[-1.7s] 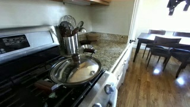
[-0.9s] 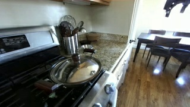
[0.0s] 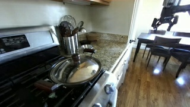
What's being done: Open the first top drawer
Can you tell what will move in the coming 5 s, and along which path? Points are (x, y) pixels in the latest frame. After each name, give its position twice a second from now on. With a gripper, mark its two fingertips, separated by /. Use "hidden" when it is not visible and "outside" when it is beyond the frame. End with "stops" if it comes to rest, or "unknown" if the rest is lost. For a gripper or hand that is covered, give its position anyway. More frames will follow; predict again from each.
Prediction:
gripper: (167, 31)/(155, 32) (160, 39)/(149, 40) (149, 48)/(139, 46) (148, 49)/(138, 48) (145, 55)/(135, 53) (141, 59)/(132, 56) (140, 61)/(131, 58) (138, 64)/(129, 61) (137, 65)/(129, 62) (135, 65)/(127, 61) (134, 65)/(126, 62)

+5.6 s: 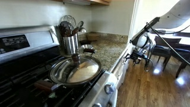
gripper: (133, 66)/(125, 62) (133, 66)/(125, 63) (134, 65)/(126, 62) (147, 68)/(138, 68) (148, 68)/(139, 68) (143, 65)/(134, 63) (139, 65)/(130, 61) (136, 65)/(128, 61) (136, 66)/(128, 62) (135, 66)/(127, 62) (134, 67)/(127, 63)

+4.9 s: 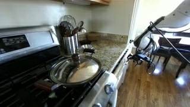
gripper: (134, 66)/(127, 62) (133, 67)/(126, 63) (133, 67)/(126, 63) (135, 66)/(128, 63) (136, 66)/(128, 63) (136, 66)/(128, 63) (136, 66)/(131, 65) (140, 69)/(137, 69) (144, 65)/(137, 64) (145, 61)/(136, 60) (145, 61)/(136, 60)

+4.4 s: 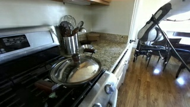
gripper: (145, 61)/(136, 60) (145, 61)/(136, 60) (144, 63)/(135, 62) (142, 65)/(134, 62) (140, 64)/(132, 60) (139, 64)/(131, 61) (139, 65)/(131, 61) (137, 64)/(130, 60) (135, 64)/(128, 60) (133, 65)/(126, 61) (133, 66)/(125, 62)

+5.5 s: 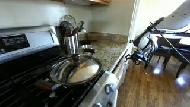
wooden spice drawer with white front: (122, 65) (122, 65) (122, 65) (122, 64) (122, 64) (122, 65) (123, 65) (124, 66) (125, 67) (128, 69) (130, 70)
gripper: (132, 67)/(125, 62) (132, 67)/(125, 63) (132, 67)/(125, 63) (133, 67)/(125, 63) (132, 66)/(126, 63) (131, 66)/(126, 63) (129, 64)/(127, 63) (133, 65)/(131, 64) (138, 66)/(137, 66) (149, 69)/(144, 67) (155, 68)/(145, 66)

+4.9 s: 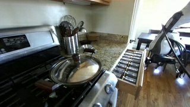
wooden spice drawer with white front: (130, 70) (129, 70) (129, 70) (129, 70) (129, 70) (129, 70) (130, 70) (133, 71) (137, 73) (141, 74) (142, 75)
gripper: (155, 69)/(146, 67) (154, 65)/(144, 64) (153, 57)/(143, 56) (152, 58)/(141, 56) (144, 63)/(135, 61) (145, 66)/(136, 63) (150, 66)/(140, 65) (155, 68)/(145, 67) (163, 72)/(152, 70) (171, 74)/(158, 71) (171, 69)/(158, 66)

